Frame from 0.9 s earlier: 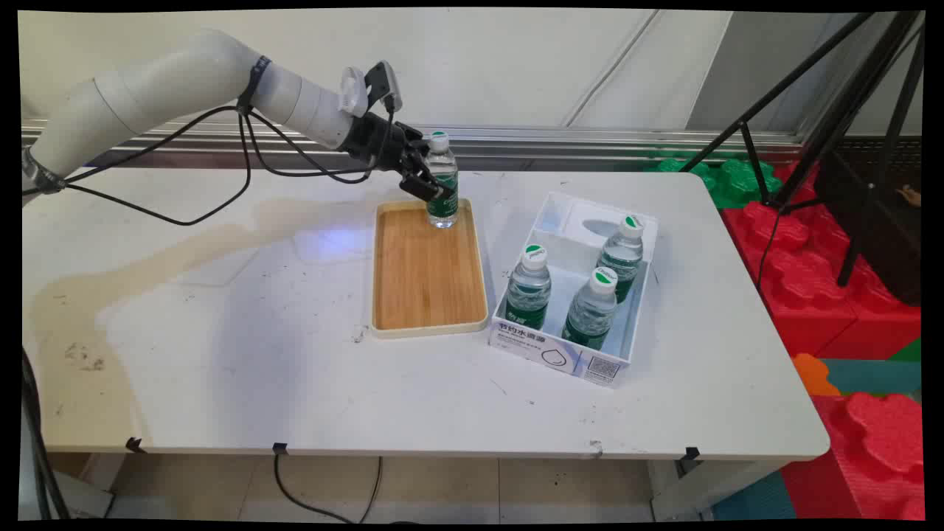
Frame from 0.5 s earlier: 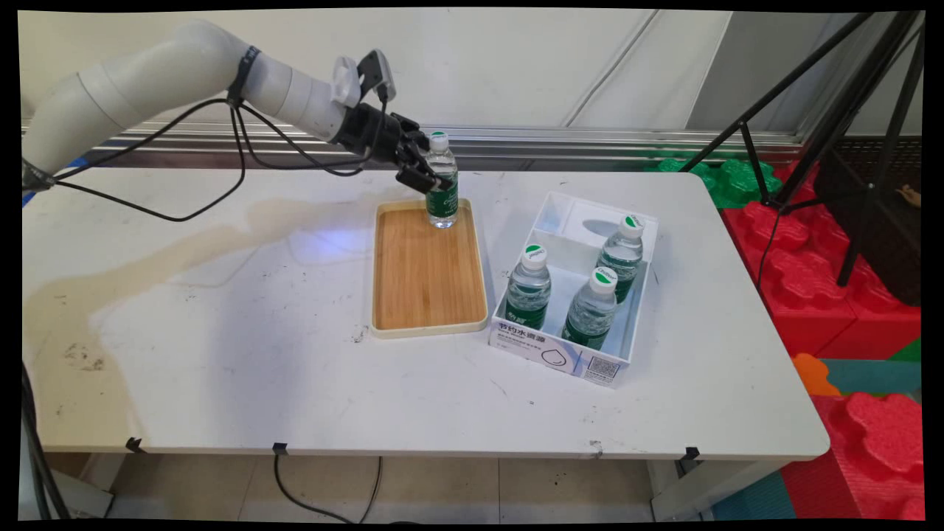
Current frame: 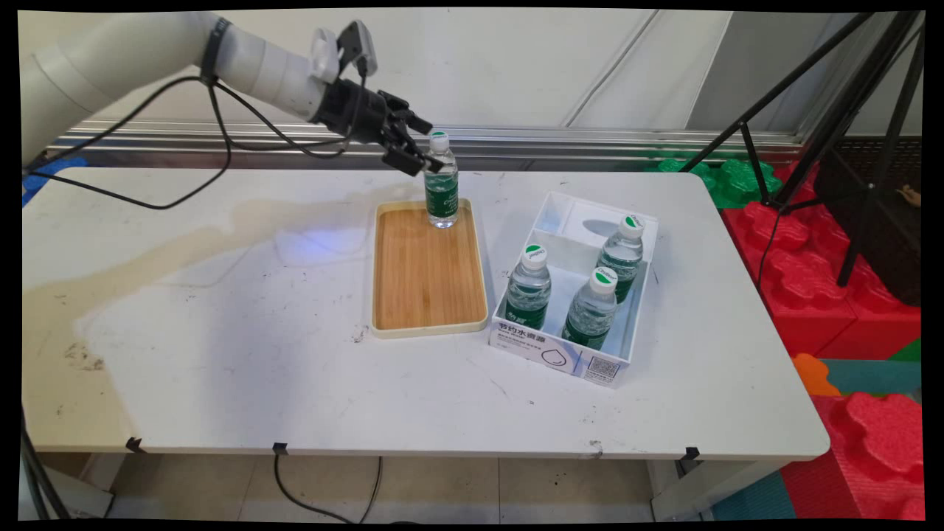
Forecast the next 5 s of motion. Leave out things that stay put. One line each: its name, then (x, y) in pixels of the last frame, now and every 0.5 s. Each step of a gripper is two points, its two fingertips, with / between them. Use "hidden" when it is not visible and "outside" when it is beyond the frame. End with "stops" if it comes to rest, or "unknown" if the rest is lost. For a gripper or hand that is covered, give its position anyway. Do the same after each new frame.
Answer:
black robot gripper: (431, 128)/(443, 167) (412, 110)/(418, 154) (402, 119)/(401, 170) (397, 137)/(390, 193) (427, 174)/(420, 230) (458, 206)/(455, 262) (494, 236)/(493, 291) (515, 254)/(520, 307) (531, 264)/(538, 314) (540, 267)/(548, 306) (545, 263)/(554, 300)

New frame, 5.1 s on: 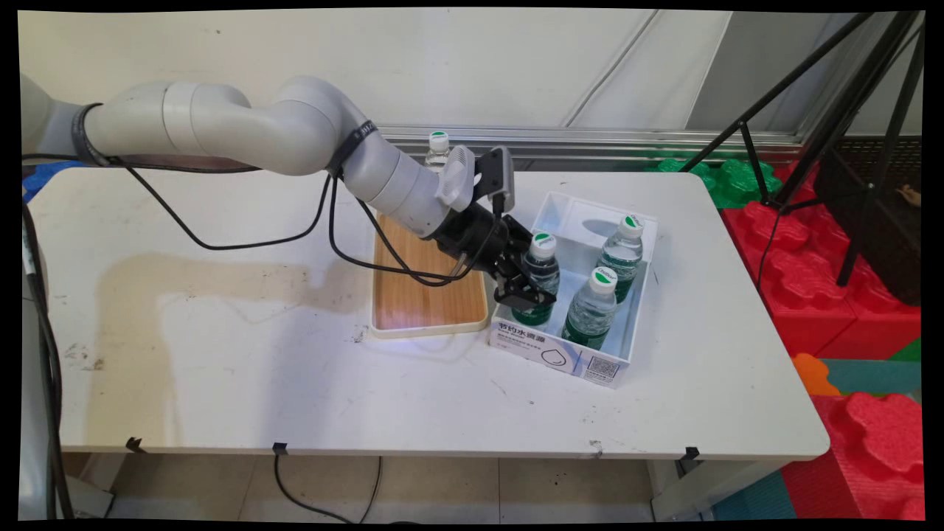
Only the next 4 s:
water bottle with green label: (534, 285) (536, 265) (531, 233) (503, 196) (466, 170) (428, 146) (425, 161) (431, 186) (437, 211)
black robot gripper: (546, 263)/(555, 299) (548, 242)/(557, 277) (542, 211)/(551, 248) (515, 173)/(524, 211) (477, 147)/(486, 183) (437, 124)/(447, 157) (434, 139)/(444, 170) (439, 164)/(449, 194) (445, 188)/(454, 217)

